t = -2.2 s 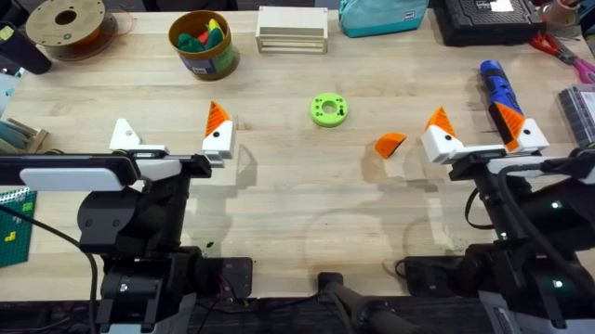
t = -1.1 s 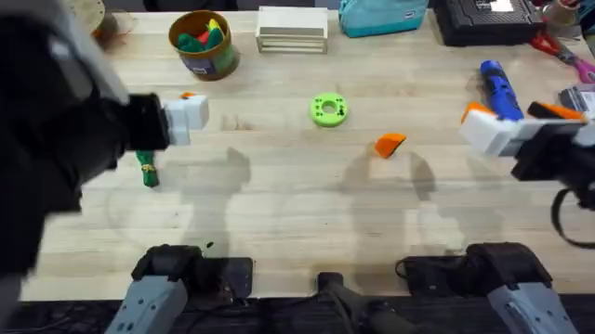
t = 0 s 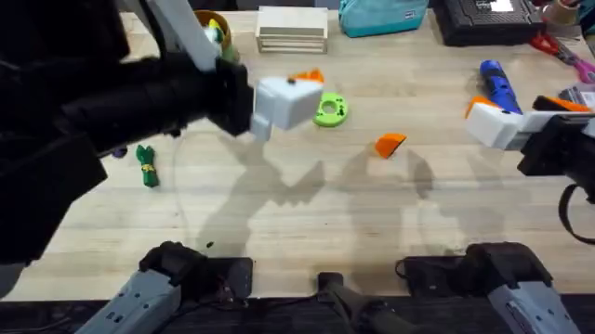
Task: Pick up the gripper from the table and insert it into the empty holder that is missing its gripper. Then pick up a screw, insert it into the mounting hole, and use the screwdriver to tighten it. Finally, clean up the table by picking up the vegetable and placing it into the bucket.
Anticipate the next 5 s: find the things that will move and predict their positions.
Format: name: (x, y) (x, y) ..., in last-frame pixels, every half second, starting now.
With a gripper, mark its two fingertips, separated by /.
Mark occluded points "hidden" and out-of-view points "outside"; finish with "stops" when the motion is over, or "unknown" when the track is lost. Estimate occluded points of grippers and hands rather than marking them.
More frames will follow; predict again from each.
orange gripper finger piece: (390, 145) (390, 145) (390, 145) (390, 145) (390, 145) (390, 145) (390, 145) (390, 145) (389, 145) (389, 146) (365, 138)
left gripper: (219, 51)/(318, 70) (216, 70)/(312, 99) (218, 92)/(308, 130) (235, 121)/(311, 160) (235, 121)/(311, 160) (235, 121)/(311, 160) (235, 121)/(311, 160) (235, 121)/(311, 160) (235, 121)/(311, 160) (235, 121)/(311, 160) (242, 123)/(316, 167)
right gripper: (475, 97)/(537, 97) (475, 97)/(537, 97) (475, 97)/(537, 97) (475, 97)/(537, 97) (475, 97)/(537, 97) (459, 108)/(513, 105) (419, 135)/(451, 125) (381, 148)/(402, 133) (384, 149)/(398, 136) (387, 150)/(394, 139) (369, 138)/(373, 130)

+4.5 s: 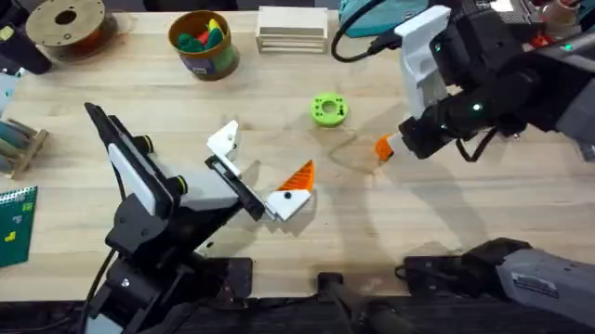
orange gripper finger piece: (389, 146) (365, 138) (341, 137) (315, 147) (289, 158) (285, 155) (282, 153) (271, 155) stops
left gripper: (235, 121)/(311, 160) (242, 123)/(316, 167) (250, 127)/(321, 175) (259, 135)/(325, 185) (269, 142)/(330, 196) (268, 141)/(330, 195) (268, 141)/(329, 194) (264, 139)/(327, 188) (259, 136)/(324, 180) (285, 139)/(325, 181) (294, 144)/(327, 185)
right gripper: (387, 150)/(394, 139) (369, 138)/(373, 130) (348, 133)/(351, 130) (322, 141)/(326, 143) (297, 149)/(301, 156) (293, 147)/(297, 154) (289, 144)/(294, 151) (276, 146)/(282, 154) (271, 143)/(276, 151) (271, 143)/(276, 151) (279, 127)/(291, 135)

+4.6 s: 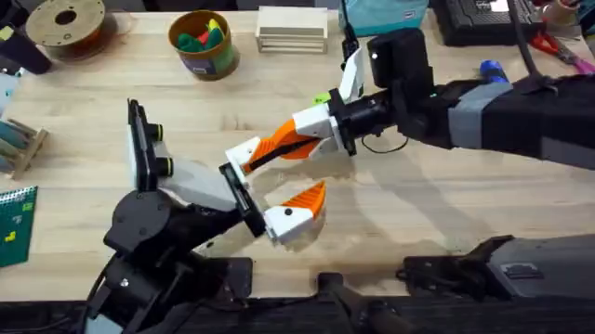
left gripper: (290, 140)/(325, 181) (294, 144)/(327, 186) (299, 149)/(328, 191) (303, 153)/(330, 196) stops
right gripper: (271, 143)/(276, 151) (281, 123)/(295, 131) (292, 104)/(314, 112) (303, 84)/(333, 92) (314, 100)/(335, 98) (325, 115)/(337, 105) (332, 121)/(341, 109) (336, 118)/(342, 110) stops

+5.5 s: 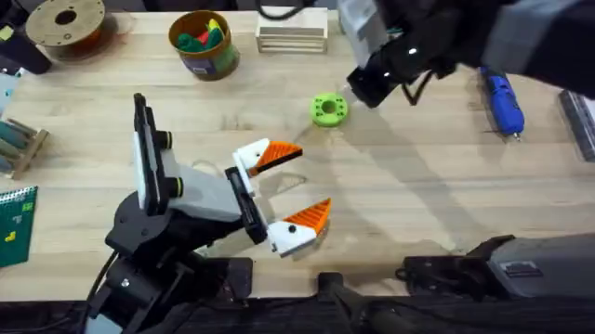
right gripper: (347, 95)/(351, 90) (334, 71)/(337, 68) (303, 98)/(307, 94) (273, 124)/(277, 121) (254, 143)/(258, 140) (254, 151)/(258, 148) stops

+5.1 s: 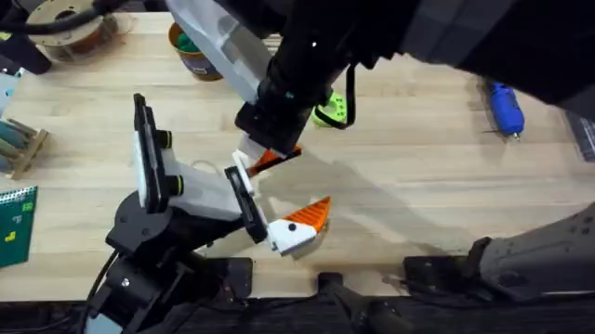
orange gripper finger piece: (275, 156) (275, 156) (275, 156) (274, 155) (274, 155) (274, 155) (275, 156) (279, 161) (288, 171) stops
small black screw: hidden hidden hidden hidden hidden (257, 152) (257, 153) (260, 160) (266, 173) stops
left gripper: (301, 149)/(330, 196) (301, 149)/(330, 196) (301, 149)/(330, 196) (301, 149)/(329, 196) (301, 149)/(329, 196) (301, 148)/(329, 196) (302, 150)/(329, 195) (306, 156)/(325, 188) (313, 167)/(317, 174) stops
right gripper: (254, 154)/(258, 149) (254, 154)/(258, 149) (250, 160)/(261, 146) (263, 166)/(281, 137) (306, 158)/(325, 123) (342, 165)/(360, 125) (357, 187)/(372, 144) (357, 185)/(373, 144) (361, 168)/(383, 135) (424, 106)/(451, 89) (469, 78)/(501, 73)

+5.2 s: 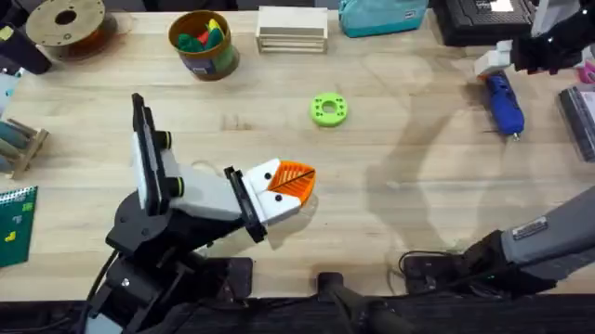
blue electric screwdriver: (502, 98) (501, 98) (500, 98) (499, 97) (505, 78) (514, 46) (410, 45) (362, 48) (309, 63) (275, 75) (261, 82)
right gripper: (478, 80)/(513, 76) (477, 83)/(510, 79) (476, 86)/(507, 83) (482, 83)/(506, 82) (495, 58)/(519, 59) (513, 19)/(538, 22) (410, 4)/(430, 9) (362, 6)/(378, 0) (292, 31)/(312, 9) (251, 56)/(272, 25) (236, 71)/(255, 39)

